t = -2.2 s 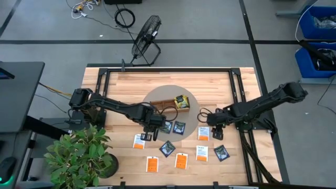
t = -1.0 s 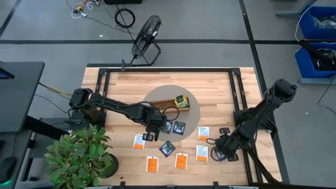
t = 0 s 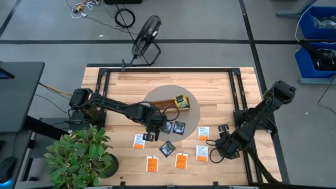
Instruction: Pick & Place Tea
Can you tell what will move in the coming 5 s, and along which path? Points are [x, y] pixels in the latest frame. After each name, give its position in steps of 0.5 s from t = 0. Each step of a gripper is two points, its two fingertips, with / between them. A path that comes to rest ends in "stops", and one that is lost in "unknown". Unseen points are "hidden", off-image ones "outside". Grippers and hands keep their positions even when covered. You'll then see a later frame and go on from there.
dark tea bag: hidden hidden [219, 151] [213, 144] [201, 127] [195, 121] [190, 114] [188, 111] [187, 111] [187, 112] [185, 113]
robot's left gripper: [157, 125]/[157, 128] [157, 125]/[157, 128] [158, 125]/[157, 128] [158, 125]/[157, 128] [165, 123]/[165, 126] [181, 115]/[181, 117] [186, 111]/[186, 115] [185, 107]/[186, 115] [186, 108]/[186, 113] [186, 112]/[186, 112] [183, 114]/[183, 114]
robot's right gripper: [224, 146]/[221, 140] [224, 147]/[222, 140] [221, 146]/[220, 142] [218, 138]/[218, 138] [204, 124]/[204, 124] [198, 114]/[198, 114] [193, 111]/[193, 111] [191, 110]/[191, 110] [191, 110]/[191, 110] [191, 111]/[191, 111] [188, 115]/[190, 107]

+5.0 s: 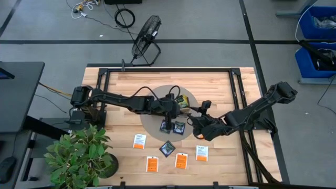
dark tea bag: [185, 113] [185, 112] [184, 112] [180, 111] [177, 108] [175, 108] [174, 108] [174, 107] [172, 105] [170, 103] [169, 102]
robot's left gripper: [183, 114]/[183, 114] [181, 111]/[181, 111] [178, 112]/[178, 112] [173, 111]/[173, 111] [172, 109]/[172, 109] [172, 108]/[172, 108] [171, 108]/[171, 108] [171, 108]/[171, 108] [167, 102]/[168, 105] [162, 102]/[164, 106] [161, 104]/[162, 108]
robot's right gripper: [188, 115]/[190, 107] [188, 115]/[189, 107] [189, 114]/[189, 106] [182, 114]/[182, 105] [178, 109]/[177, 101] [176, 111]/[175, 104] [177, 109]/[177, 104] [176, 107]/[176, 106] [175, 105]/[175, 105] [172, 99]/[172, 99] [172, 100]/[172, 100]

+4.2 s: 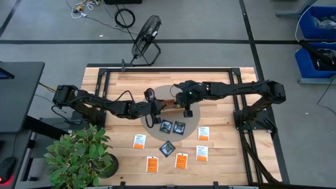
robot's left gripper: [165, 101]/[166, 105] [161, 102]/[162, 106] stops
robot's right gripper: [174, 103]/[174, 103] [172, 100]/[172, 100] [171, 100]/[171, 100] [171, 99]/[171, 98] [172, 95]/[172, 92] [184, 111]/[184, 107] [184, 122]/[185, 117] [182, 126]/[183, 119] [184, 127]/[184, 120] stops

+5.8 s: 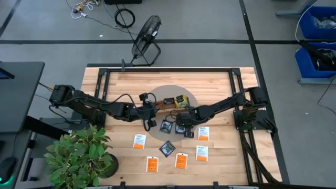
dark tea bag: [181, 127] hidden hidden hidden [174, 118] [174, 118] [174, 119] [174, 119] stops
robot's left gripper: [159, 104]/[160, 108] [160, 106]/[161, 110] [163, 106]/[164, 110] [165, 107]/[166, 110] [165, 109]/[166, 113] [164, 110]/[165, 113] stops
robot's right gripper: [184, 124]/[184, 124] [183, 120]/[183, 120] [178, 112]/[178, 112] [175, 108]/[175, 108] [173, 109]/[173, 109] [177, 120]/[178, 115] [175, 121]/[179, 114] [175, 121]/[179, 116] [176, 121]/[179, 117] [177, 120]/[177, 120] [178, 122]/[178, 122]

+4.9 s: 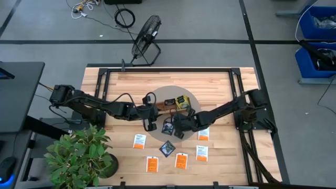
dark tea bag: [176, 121] [176, 121] [176, 121] [176, 121] [175, 122] [173, 123] [173, 123] [172, 123] stops
dark tea bag: [167, 129] [167, 129] [167, 129] [167, 129] [167, 131] [167, 133] stops
robot's left gripper: [162, 110]/[163, 114] [162, 110]/[163, 114] [162, 111]/[162, 115] [162, 111]/[162, 115] [161, 111]/[162, 115] [161, 111]/[162, 115] [161, 111]/[162, 115] [161, 111]/[162, 115] [162, 115]/[162, 119] [164, 116]/[163, 124] [168, 117]/[167, 127]
robot's right gripper: [177, 121]/[177, 121] [183, 124]/[185, 121] [178, 124]/[185, 118] [177, 124]/[183, 119] [179, 123]/[181, 121] [180, 121]/[180, 121] [179, 121]/[179, 121] [178, 120]/[178, 120] [176, 122]/[176, 122] [174, 121]/[174, 121] [173, 122]/[173, 122]

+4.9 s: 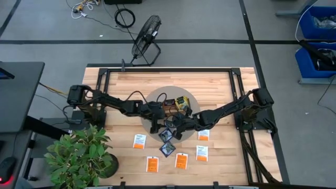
dark tea bag: [170, 124] [170, 124] [170, 124] [171, 122] [169, 119] [168, 118] [168, 117] [168, 117] [168, 111] [168, 105] [169, 104]
robot's left gripper: [168, 117]/[166, 127] [168, 119]/[167, 124] [167, 124]/[167, 124] [168, 121]/[168, 121] [165, 117]/[165, 117] [165, 117]/[165, 117] [165, 116]/[165, 117] [166, 116]/[165, 117] [164, 111]/[164, 115] stops
robot's right gripper: [173, 122]/[173, 122] [173, 122]/[173, 122] [172, 123]/[172, 122] [173, 124]/[174, 118] [169, 119]/[170, 112] [168, 119]/[168, 113] [168, 117]/[169, 114] [168, 115]/[168, 115] [169, 107]/[169, 107] [170, 104]/[170, 104] [171, 102]/[171, 102]

